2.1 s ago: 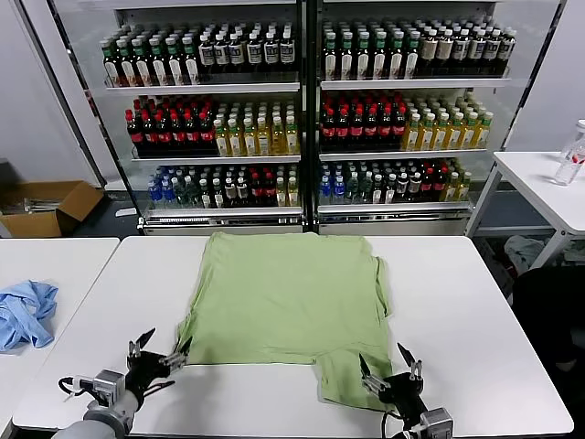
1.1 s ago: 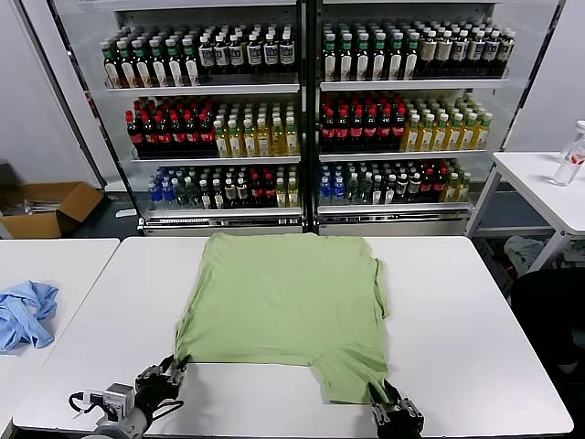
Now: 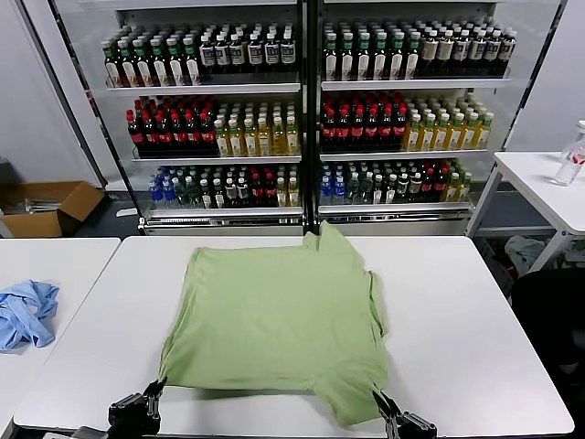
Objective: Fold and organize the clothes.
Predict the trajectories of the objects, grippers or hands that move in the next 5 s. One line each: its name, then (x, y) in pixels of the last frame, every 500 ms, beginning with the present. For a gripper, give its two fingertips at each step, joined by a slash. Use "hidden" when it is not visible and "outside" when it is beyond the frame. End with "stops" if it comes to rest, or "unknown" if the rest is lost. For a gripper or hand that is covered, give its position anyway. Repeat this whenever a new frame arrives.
green polo shirt: (283, 320) (285, 302) (285, 294) (285, 293) (285, 293) (286, 297) (286, 308) (287, 321) (288, 340) stops
robot's left gripper: (162, 372)/(164, 372) (180, 322)/(182, 323) (191, 298)/(193, 298) (176, 296)/(191, 298) (165, 312)/(197, 317) (174, 319)/(188, 321) (180, 324)/(182, 324) (170, 350)/(172, 351) (154, 342)/(172, 348) (156, 295)/(190, 304) (168, 273)/(198, 280)
robot's right gripper: (376, 378)/(373, 379) (374, 319)/(371, 320) (369, 302)/(366, 302) (387, 304)/(368, 309) (393, 325)/(361, 330) (378, 330)/(368, 331) (375, 342)/(372, 343) (393, 374)/(390, 375) (413, 350)/(394, 353) (396, 279)/(362, 281) (383, 253)/(353, 254)

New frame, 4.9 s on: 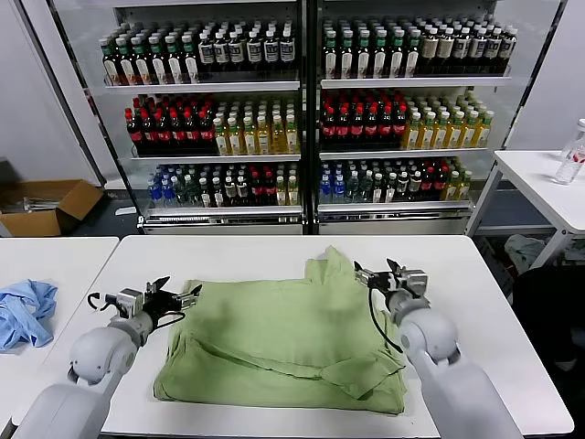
green polo shirt: (286, 341) (285, 341) (283, 341) (282, 340) (282, 346) (282, 352) (281, 359) (283, 363) (283, 363) (282, 363) (261, 361)
robot's left gripper: (168, 275)/(199, 283) (167, 274)/(196, 279) (169, 279)/(193, 284) (186, 285)/(194, 287) (189, 282)/(190, 282) (176, 294)/(178, 294) (176, 319)/(177, 319) (172, 328)/(183, 332) (157, 340)/(190, 341) (177, 349)/(191, 347) (145, 335)/(147, 335)
robot's right gripper: (385, 257)/(354, 258) (370, 247)/(342, 247) (356, 253)/(331, 253) (344, 258)/(336, 258) (348, 249)/(346, 249) (363, 276)/(361, 277) (380, 317)/(378, 318) (401, 340)/(385, 341) (414, 340)/(375, 344) (418, 339)/(376, 343) (427, 337)/(384, 340)

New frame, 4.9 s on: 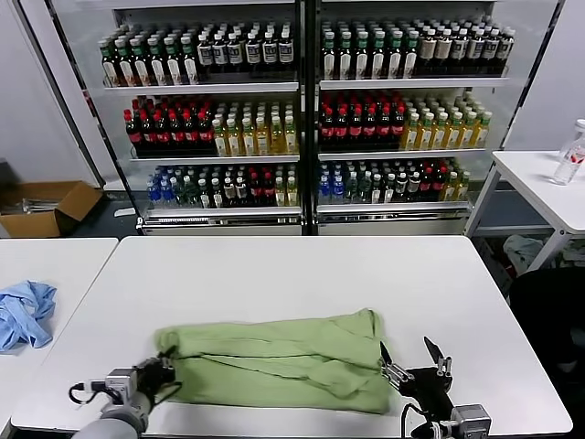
green polo shirt: (275, 363) (202, 350) (235, 354) (244, 355) (244, 355) (237, 353) (178, 337) (138, 322) (216, 324) (262, 327) (270, 330)
robot's left gripper: (165, 343)/(168, 343) (116, 305)/(118, 305) (261, 324)/(264, 325) (242, 313)/(265, 315) (183, 338)/(215, 339) (198, 340)/(209, 339) (134, 309)/(136, 309) (125, 279)/(128, 279) (267, 296)/(270, 296) (268, 273)/(290, 276) (182, 263)/(220, 272)
robot's right gripper: (424, 338)/(382, 342) (432, 331)/(390, 334) (429, 331)/(387, 334) (424, 330)/(383, 333) (425, 331)/(383, 335) (425, 330)/(384, 334) (428, 327)/(386, 331) (429, 325)/(386, 330) (427, 316)/(384, 321) (408, 302)/(368, 307) (358, 311)/(325, 315)

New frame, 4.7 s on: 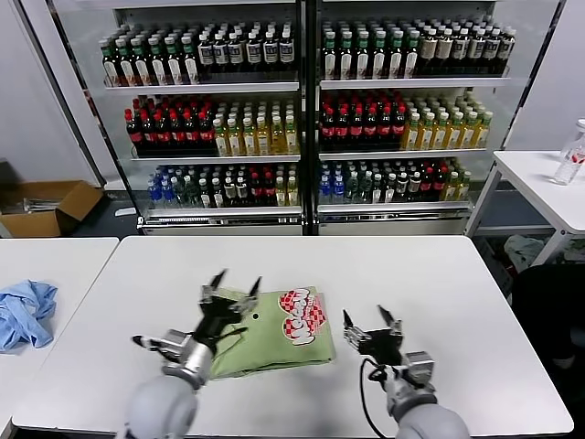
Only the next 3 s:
green polo shirt: (270, 330) (270, 330) (271, 329) (271, 328) (317, 318) (324, 324) (324, 324)
robot's left gripper: (227, 269)/(258, 276) (175, 259)/(213, 269) (167, 262)/(206, 272) (168, 265)/(206, 275) (173, 267)/(212, 276) (182, 260)/(220, 271) (179, 245)/(217, 258)
robot's right gripper: (379, 307)/(344, 311) (346, 316)/(313, 321) (324, 322)/(304, 324) (322, 314)/(320, 315) (364, 296)/(361, 297) (408, 276)/(385, 280) (440, 255)/(400, 262)

